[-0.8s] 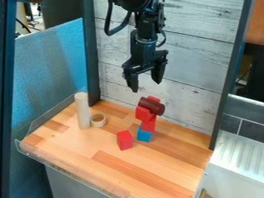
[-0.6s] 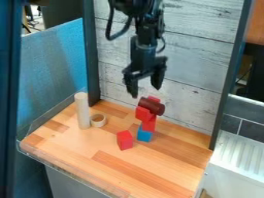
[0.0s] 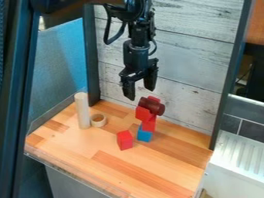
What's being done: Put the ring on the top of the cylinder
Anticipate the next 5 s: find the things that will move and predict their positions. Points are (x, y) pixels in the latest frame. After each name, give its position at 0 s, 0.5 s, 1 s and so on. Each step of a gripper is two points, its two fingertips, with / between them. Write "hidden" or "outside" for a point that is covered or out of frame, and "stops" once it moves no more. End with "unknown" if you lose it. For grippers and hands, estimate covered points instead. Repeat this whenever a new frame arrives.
beige ring: (98, 120) (98, 120) (98, 120) (98, 120) (98, 120) (98, 120) (98, 120) (98, 120) (98, 120) (104, 113) (105, 102)
black robot gripper: (132, 100)/(151, 91) (126, 102)/(141, 90) (115, 107)/(128, 94) (103, 112)/(115, 99) (98, 120)/(109, 106) (96, 127)/(106, 113) (99, 130)/(107, 115) (101, 132)/(107, 117) (98, 128)/(104, 118) (103, 121)/(111, 112) (102, 110)/(113, 100)

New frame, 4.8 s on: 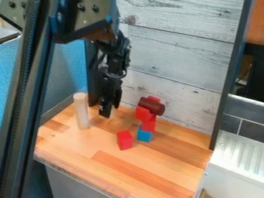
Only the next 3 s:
beige ring: (108, 109) (102, 92) (93, 80) (82, 76) (75, 83) (79, 89) (83, 94)
black robot gripper: (105, 117)/(115, 108) (98, 98)/(110, 88) (90, 86)/(102, 76) (78, 83)/(90, 73) (71, 90)/(85, 80) (75, 96)/(89, 86) (79, 102)/(93, 93)

